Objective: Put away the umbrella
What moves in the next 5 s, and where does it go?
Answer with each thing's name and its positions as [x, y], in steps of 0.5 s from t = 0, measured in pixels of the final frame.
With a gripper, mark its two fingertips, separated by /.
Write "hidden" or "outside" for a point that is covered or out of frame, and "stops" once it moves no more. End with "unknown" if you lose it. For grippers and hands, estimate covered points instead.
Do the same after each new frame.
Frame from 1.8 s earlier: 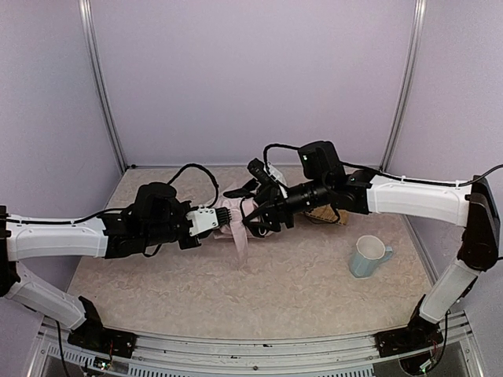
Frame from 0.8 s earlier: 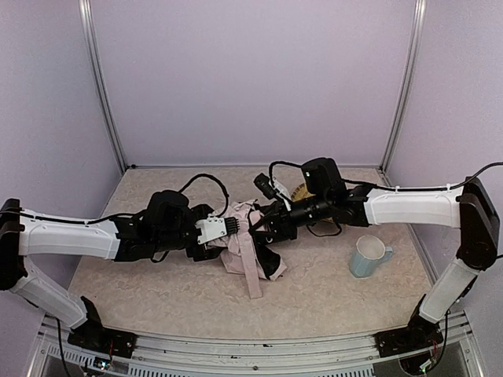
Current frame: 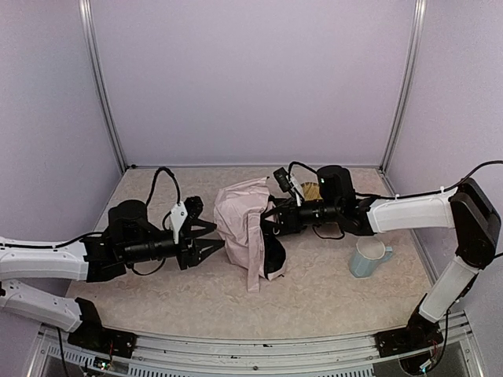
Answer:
pink and black folding umbrella: [248, 229] [253, 233] [257, 238] [262, 243] [262, 242] [262, 241] [262, 239] [262, 237] [262, 236] [263, 232] [269, 219]
robot's left gripper: [216, 226]/[224, 242] [242, 239]/[251, 257] [241, 261]/[241, 261] [217, 302]/[217, 303] [221, 305]/[222, 305] [224, 314]/[224, 314] [224, 312]/[224, 312] [223, 308]/[223, 308] [221, 303]/[221, 303] [219, 288]/[219, 288] [230, 253]/[231, 253]
robot's right gripper: [261, 217]/[265, 214] [262, 212]/[265, 211] [261, 214]/[264, 212] [272, 249]/[276, 248] [284, 240]/[297, 234] [256, 250]/[265, 242] [258, 241]/[269, 235] [250, 264]/[260, 233] [261, 275]/[267, 250] [261, 253]/[262, 250] [264, 218]/[265, 217]

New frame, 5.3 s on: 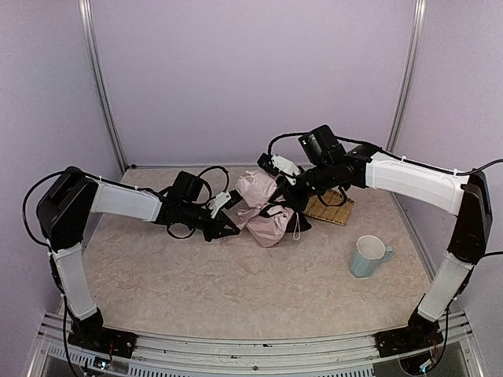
pink and black folding umbrella: [270, 209] [280, 214] [281, 221] [279, 227] [278, 220] [270, 229] [264, 240] [263, 238] [262, 238] [264, 200] [260, 183]
robot's left gripper: [238, 232]/[239, 232] [230, 230]/[230, 231] [226, 238]/[226, 239] [245, 236]/[245, 236] [235, 219]/[235, 220] [235, 241]/[234, 242] [227, 258]/[227, 258] [228, 259]/[228, 259] [225, 253]/[225, 253] [226, 255]/[226, 256] [239, 223]/[239, 223]
robot's right gripper: [270, 202]/[271, 201] [284, 200]/[285, 199] [285, 212]/[286, 211] [276, 217]/[276, 215] [278, 200]/[278, 198] [261, 221]/[272, 205] [278, 241]/[294, 227] [271, 260]/[284, 253] [272, 255]/[276, 253] [282, 185]/[285, 183] [287, 198]/[288, 194]

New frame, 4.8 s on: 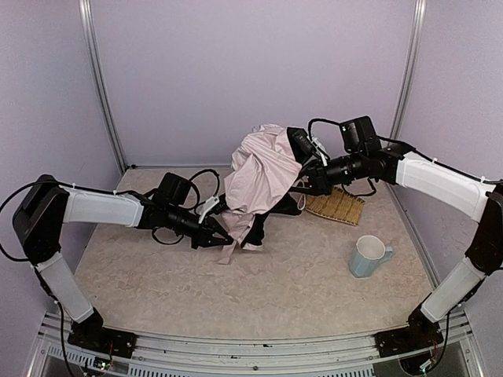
pink and black folding umbrella: [263, 181] [257, 190] [254, 221] [252, 246] [255, 249] [256, 250] [257, 249] [258, 249] [257, 249] [257, 250] [258, 254]
robot's left gripper: [231, 240]/[232, 241] [251, 206]/[251, 207] [260, 198]/[260, 198] [251, 199]/[253, 210] [194, 167]/[203, 175] [236, 254]/[235, 284] [245, 266]/[244, 280] [251, 274]/[251, 279] [250, 277]/[250, 280] [243, 257]/[244, 265] [221, 246]/[222, 266]
robot's right gripper: [286, 186]/[288, 182] [279, 206]/[279, 200] [267, 259]/[267, 252] [269, 289]/[269, 285] [272, 286]/[272, 284] [270, 285]/[270, 285] [270, 283]/[271, 283] [273, 262]/[281, 241] [264, 284]/[261, 257] [261, 275]/[260, 269] [260, 285]/[260, 280]

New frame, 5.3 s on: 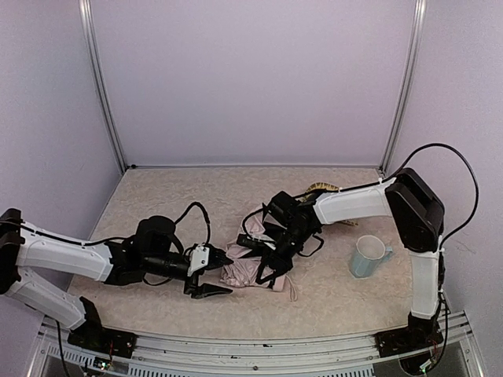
pink and black folding umbrella: [258, 257] [257, 256] [263, 248] [264, 245] [265, 245] [263, 248] [252, 262] [258, 262] [268, 256] stops
robot's left gripper: [232, 262]/[231, 290] [243, 264]/[242, 282] [252, 264]/[252, 274] [254, 263]/[255, 268] [253, 263]/[253, 270] [230, 249]/[230, 269] [240, 260]/[239, 287] [244, 266]/[243, 277] [248, 270]/[248, 277] [248, 275]/[248, 281] [248, 273]/[247, 282]
robot's right gripper: [258, 282]/[258, 279] [257, 280]/[258, 279] [273, 267]/[275, 259] [267, 277]/[268, 250] [268, 270]/[268, 261] [264, 271]/[264, 263] [256, 283]/[255, 280] [261, 277]/[261, 274] [279, 266]/[282, 247] [268, 278]/[269, 252] [269, 275]/[268, 266]

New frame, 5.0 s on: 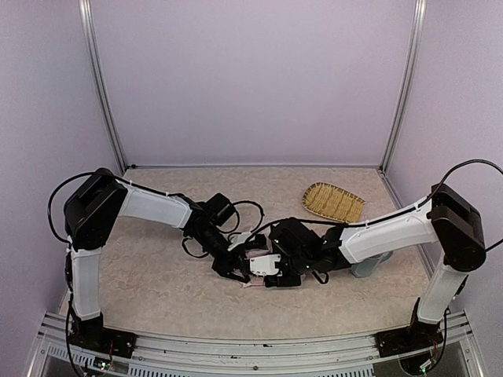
pink and black folding umbrella: [267, 259] [266, 261] [264, 269] [268, 269] [273, 268] [274, 269] [268, 272] [261, 250] [255, 214] [249, 182] [249, 183]
robot's left gripper: [248, 273]/[247, 282] [226, 251]/[228, 277] [243, 255]/[241, 281] [246, 265]/[244, 273] [255, 270]/[253, 277] [258, 270]/[256, 277] [251, 267]/[250, 274] [229, 220]/[238, 255] [204, 173]/[212, 191] [228, 197]/[238, 217] [243, 209]/[246, 216]
robot's right gripper: [269, 275]/[268, 266] [266, 276]/[266, 269] [266, 281]/[265, 278] [266, 273]/[267, 270] [278, 258]/[283, 243] [280, 279]/[287, 256] [277, 282]/[280, 275] [266, 259]/[269, 252] [263, 195]/[265, 186] [262, 176]/[264, 167] [262, 178]/[264, 169]

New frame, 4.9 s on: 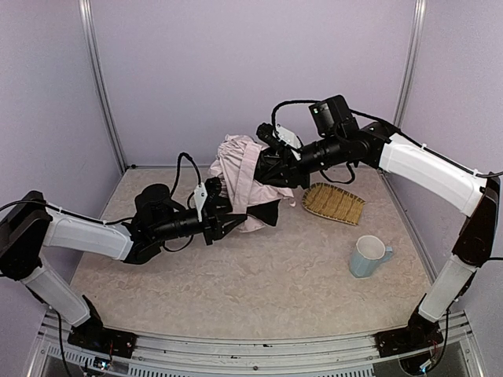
pink and black folding umbrella: [249, 183] [249, 184] [249, 184] [253, 181] [252, 209] [248, 253] [245, 268] [246, 272] [248, 273] stops
robot's left gripper: [241, 204]/[246, 216] [240, 214]/[243, 226] [238, 226]/[238, 227] [234, 229]/[234, 229] [239, 209]/[239, 209] [248, 216]/[248, 216] [239, 235]/[239, 235] [196, 178]/[209, 190] [229, 264]/[230, 296] [236, 265]/[233, 294] [235, 260]/[233, 293]
robot's right gripper: [262, 178]/[264, 169] [263, 178]/[265, 169] [263, 178]/[265, 169] [270, 171]/[272, 162] [261, 201]/[260, 192] [261, 278]/[259, 269] [253, 292]/[253, 285] [258, 293]/[258, 289] [262, 289]/[262, 288] [263, 285]/[264, 286] [264, 285]/[264, 285]

